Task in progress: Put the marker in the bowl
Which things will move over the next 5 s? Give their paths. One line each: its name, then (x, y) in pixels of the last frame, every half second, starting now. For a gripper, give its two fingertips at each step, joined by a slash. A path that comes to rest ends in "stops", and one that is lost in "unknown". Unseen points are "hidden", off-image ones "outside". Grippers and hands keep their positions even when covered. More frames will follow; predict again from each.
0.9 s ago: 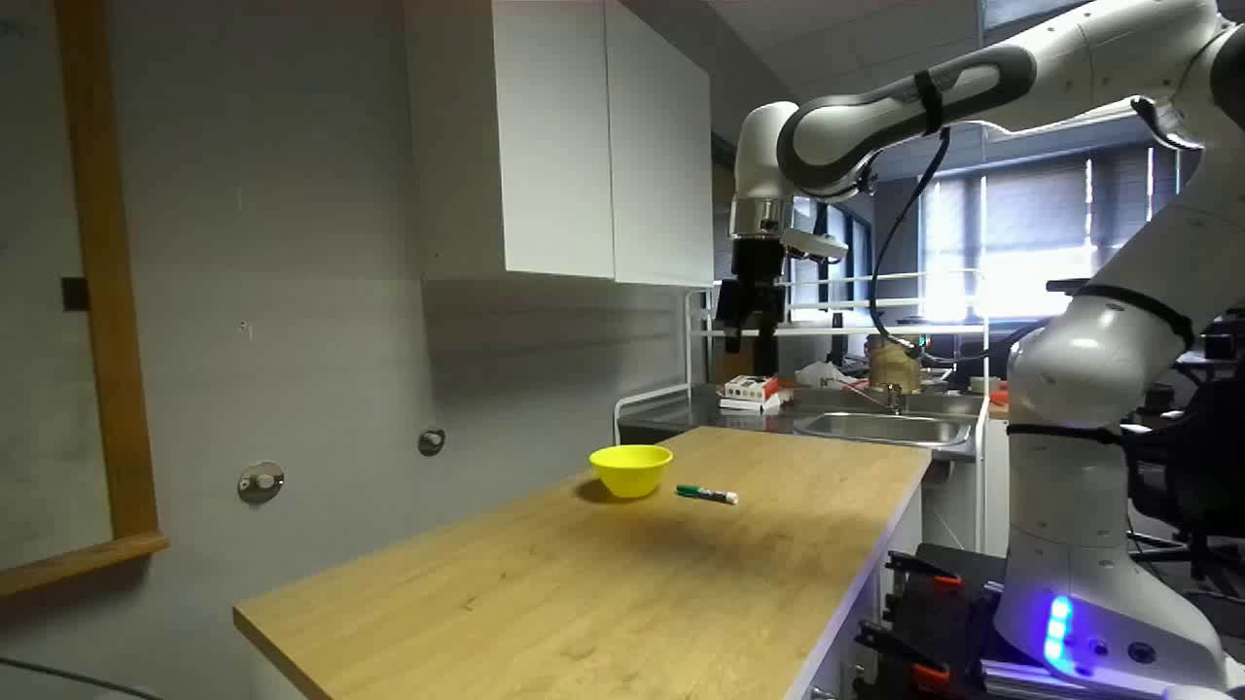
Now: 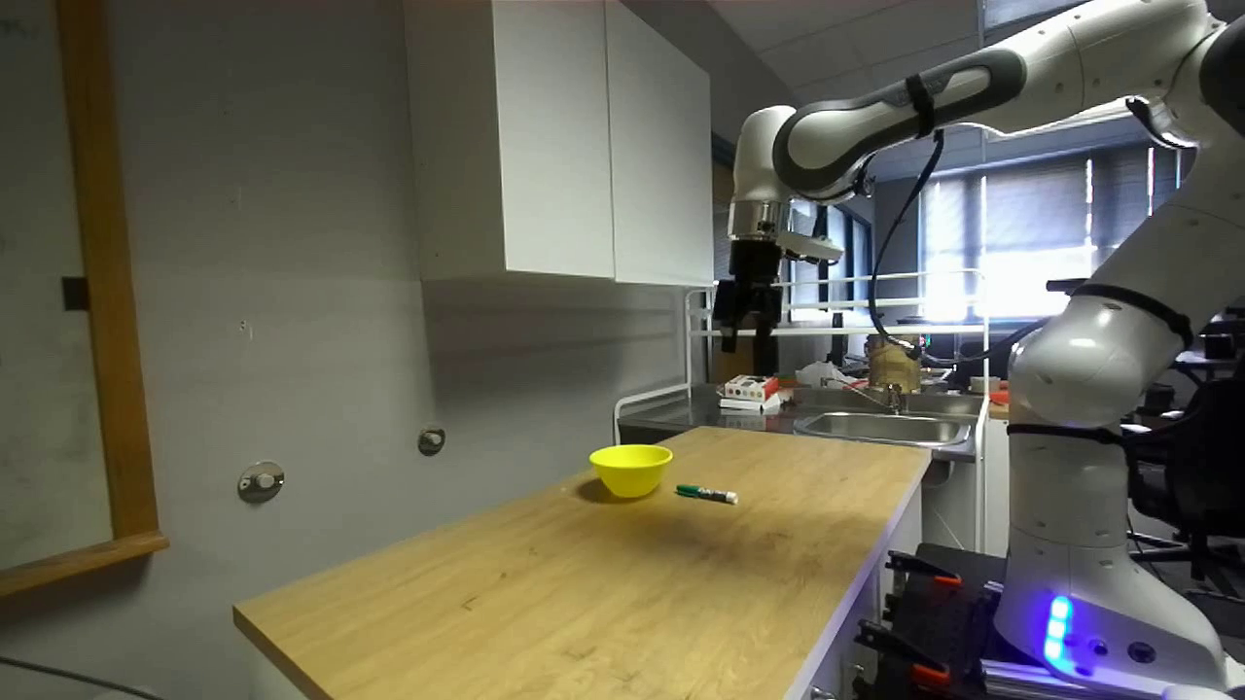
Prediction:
green and white marker: (706, 494) (706, 494) (706, 494) (706, 494) (706, 494) (706, 493) (707, 474) (708, 456) (700, 393) (664, 369) (641, 382)
gripper: (756, 349)/(723, 349) (733, 370)/(700, 371) (715, 423)/(683, 429) (710, 449)/(681, 457) (718, 482)/(691, 490) (718, 494)/(698, 501) (711, 496)/(706, 498) (712, 463)/(706, 465) (709, 398)/(702, 400) (673, 369)/(664, 370) (649, 380)/(641, 382)

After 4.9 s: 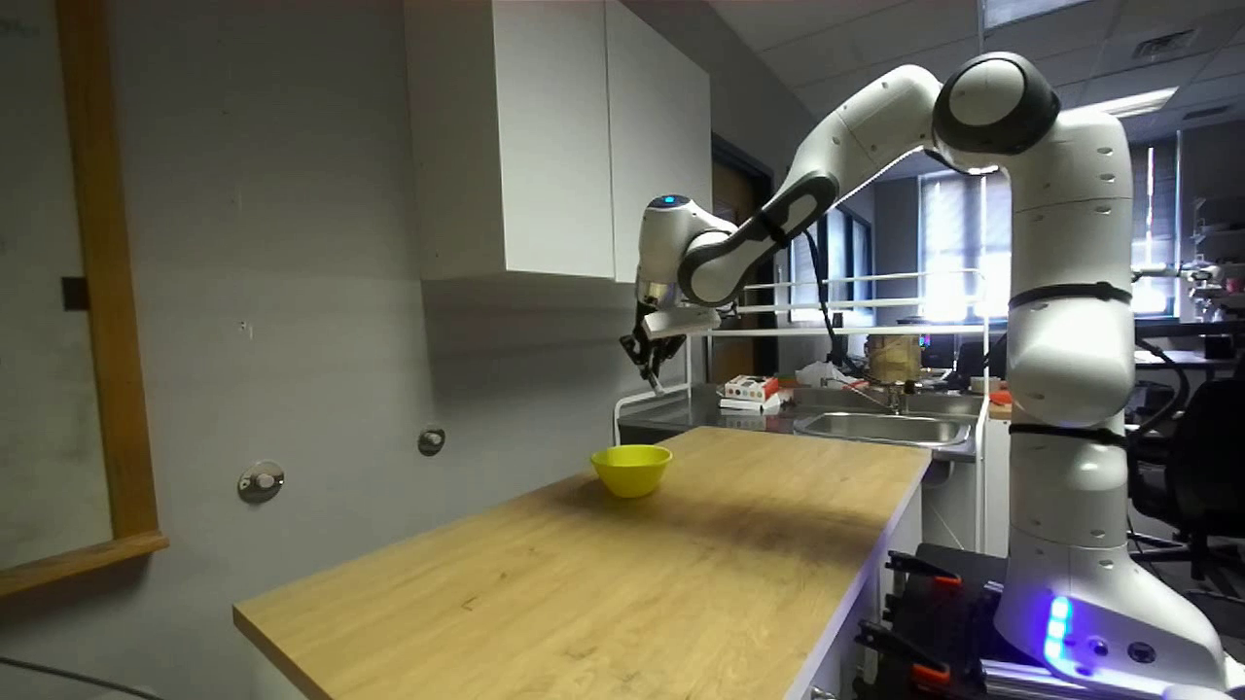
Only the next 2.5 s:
green and white marker: (646, 375) (630, 402) (624, 432) (627, 442) (628, 458) (631, 467)
gripper: (655, 373)/(646, 374) (636, 401)/(627, 403) (630, 427)/(621, 429) (633, 441)/(625, 443) (639, 439)/(623, 444) (648, 429)/(612, 441)

